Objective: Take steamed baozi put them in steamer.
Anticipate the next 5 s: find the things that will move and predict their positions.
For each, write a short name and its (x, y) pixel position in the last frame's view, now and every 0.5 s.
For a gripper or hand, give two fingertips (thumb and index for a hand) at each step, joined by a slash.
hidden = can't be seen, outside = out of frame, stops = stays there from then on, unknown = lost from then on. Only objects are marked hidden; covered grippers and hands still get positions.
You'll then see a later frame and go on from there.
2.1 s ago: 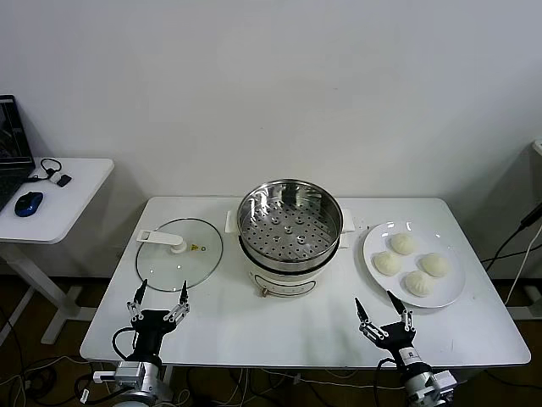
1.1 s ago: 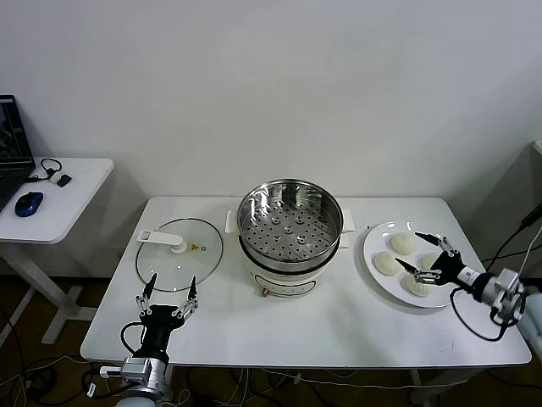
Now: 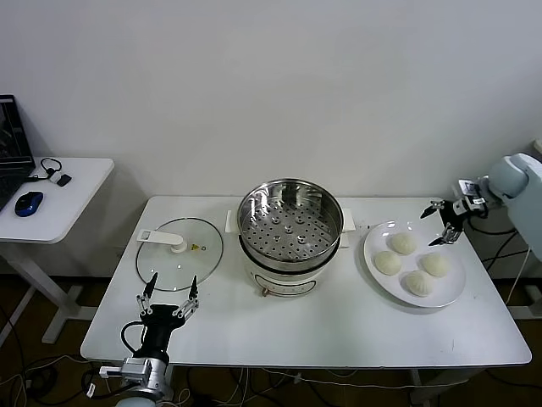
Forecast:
white baozi: (403, 243) (403, 243) (403, 243) (403, 243) (403, 243) (405, 238) (402, 218) (382, 186) (335, 170) (297, 187) (291, 198)
robot's left gripper: (158, 269)/(196, 272) (157, 268)/(195, 272) (157, 269)/(195, 272) (157, 270)/(195, 273) (157, 273)/(195, 276) (155, 275)/(194, 278) (157, 274)/(196, 277) (159, 273)/(198, 276) (154, 272)/(194, 275) (149, 270)/(189, 272) (147, 273)/(187, 275)
robot's right gripper: (423, 219)/(430, 246) (413, 225)/(422, 250) (404, 230)/(411, 255) (401, 232)/(407, 257) (402, 234)/(407, 256) (404, 230)/(410, 252) (400, 205)/(410, 228) (369, 168)/(386, 191) (315, 164)/(338, 182) (281, 184)/(306, 195) (279, 196)/(303, 204)

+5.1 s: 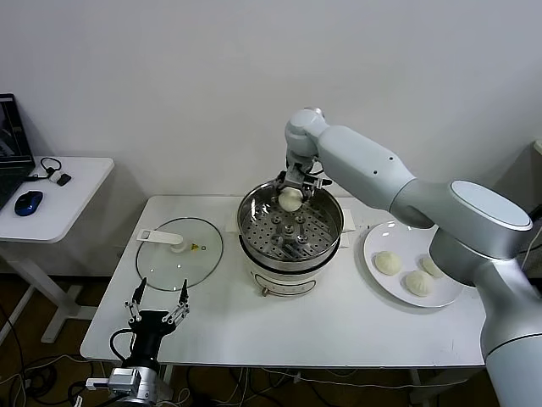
human hand: outside outside outside outside outside (2, 193)/(17, 185) (3, 194)/(19, 186) (6, 194)/(22, 189) (10, 194)/(27, 190) (14, 194)/(33, 191) (17, 193)/(36, 192)
robot's left gripper: (147, 274)/(186, 276) (147, 276)/(187, 278) (147, 276)/(187, 278) (149, 276)/(188, 278) (153, 270)/(192, 273) (149, 262)/(190, 264) stops
robot's right gripper: (279, 198)/(303, 206) (278, 204)/(302, 211) (275, 198)/(303, 208) (295, 181)/(323, 196) (360, 174)/(382, 199) (393, 212)/(408, 239) (396, 239)/(408, 266) (385, 246)/(395, 272) (381, 249)/(391, 275) stops

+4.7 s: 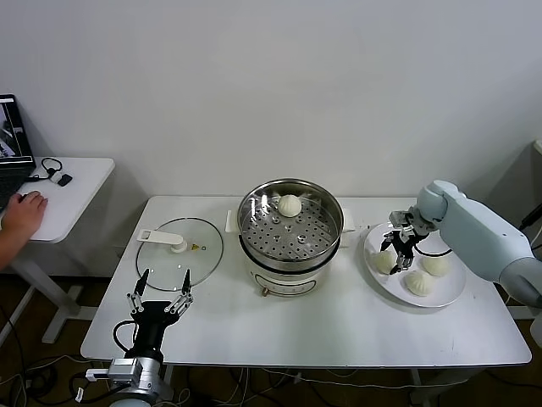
white baozi: (385, 262) (384, 258) (388, 224) (362, 191) (315, 184) (272, 203) (262, 218) (261, 224) (261, 229) stops
human hand: (16, 194)/(36, 192) (17, 192)/(36, 192) (18, 192)/(36, 192) (11, 193)/(28, 192) (11, 193)/(28, 192) (28, 188)/(47, 190) stops
robot's right gripper: (381, 253)/(390, 275) (382, 246)/(392, 269) (380, 213)/(392, 237) (353, 181)/(364, 206) (307, 176)/(318, 199) (267, 196)/(277, 218) (257, 210)/(267, 231) (255, 215)/(266, 237) (259, 211)/(271, 235) (293, 192)/(307, 217) (362, 194)/(377, 222)

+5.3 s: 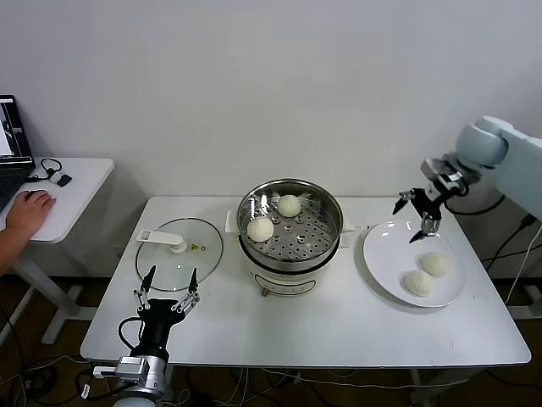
white baozi: (419, 283) (419, 283) (419, 283) (419, 283) (419, 283) (419, 283) (419, 278) (417, 259) (387, 219) (341, 203) (320, 215)
robot's right gripper: (394, 216)/(409, 245) (413, 256)/(430, 284) (421, 264)/(439, 292) (414, 267)/(431, 294) (410, 270)/(426, 297) (410, 273)/(425, 298) (410, 273)/(423, 294) (411, 254)/(425, 276) (379, 214)/(398, 235) (330, 197)/(356, 211) (292, 216)/(319, 224)

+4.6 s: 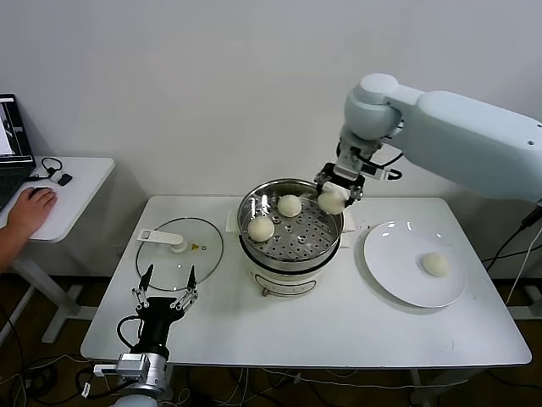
white baozi: (332, 201) (317, 218) (302, 236) (301, 243) stops
robot's left gripper: (154, 261)/(194, 262) (152, 262)/(193, 263) (154, 264)/(193, 265) (156, 265)/(195, 266) (158, 265)/(197, 267) (159, 265)/(198, 267) (159, 262)/(198, 264) (163, 259)/(202, 262) (164, 257)/(204, 260) (163, 259)/(203, 262) (161, 261)/(201, 263)
robot's right gripper: (321, 197)/(348, 210) (289, 221)/(316, 228) (290, 236)/(316, 241) (289, 243)/(315, 248) (284, 246)/(312, 252) (284, 238)/(316, 245) (295, 207)/(327, 220) (346, 181)/(369, 205) (417, 208)/(431, 237) (438, 234)/(449, 263) (436, 245)/(446, 273)

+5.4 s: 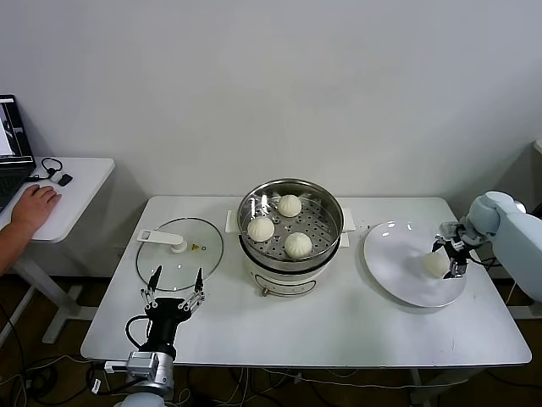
white baozi: (435, 265) (435, 264) (436, 258) (407, 239) (370, 216) (333, 194) (317, 200) (315, 213) (316, 220) stops
robot's right gripper: (434, 252)/(444, 279) (432, 254)/(442, 281) (433, 253)/(442, 276) (422, 229)/(432, 252) (382, 191)/(392, 215) (334, 179)/(344, 203) (316, 190)/(326, 212) (310, 204)/(319, 226) (315, 211)/(324, 233) (312, 208)/(324, 233) (310, 199)/(321, 225)

